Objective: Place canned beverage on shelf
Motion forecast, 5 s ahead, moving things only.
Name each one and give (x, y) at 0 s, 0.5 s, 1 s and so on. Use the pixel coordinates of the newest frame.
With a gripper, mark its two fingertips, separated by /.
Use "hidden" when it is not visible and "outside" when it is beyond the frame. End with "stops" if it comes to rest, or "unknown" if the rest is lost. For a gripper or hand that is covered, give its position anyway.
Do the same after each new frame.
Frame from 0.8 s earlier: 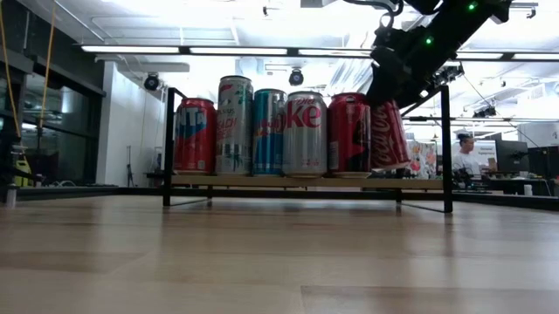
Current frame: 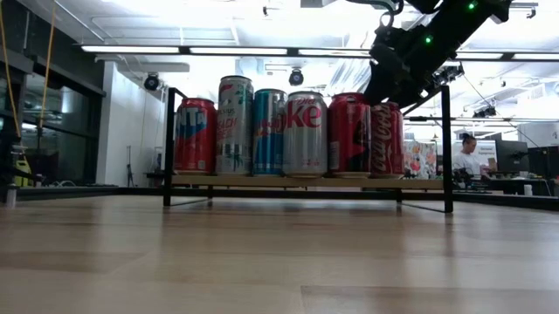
robot's left gripper: outside outside outside outside outside outside outside (137, 5)/(137, 5) (139, 12)/(139, 11) (140, 14)/(140, 13) (142, 22)/(142, 21)
robot's right gripper: (360, 115)/(380, 119) (367, 92)/(380, 93) (356, 0)/(369, 27) outside outside outside outside/(377, 4) outside/(410, 30) (473, 43)/(472, 44) (453, 62)/(452, 62) (451, 70)/(451, 70)

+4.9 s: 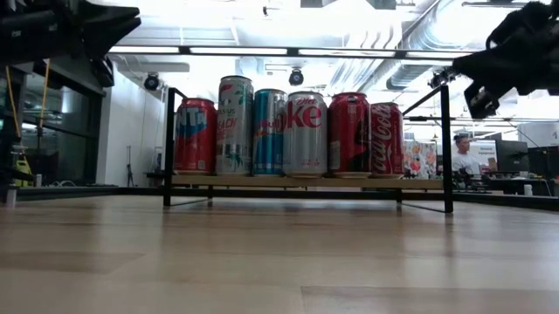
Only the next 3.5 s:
robot's left gripper: (141, 19)/(141, 18) (144, 32)/(143, 31) (142, 67)/(142, 66) stops

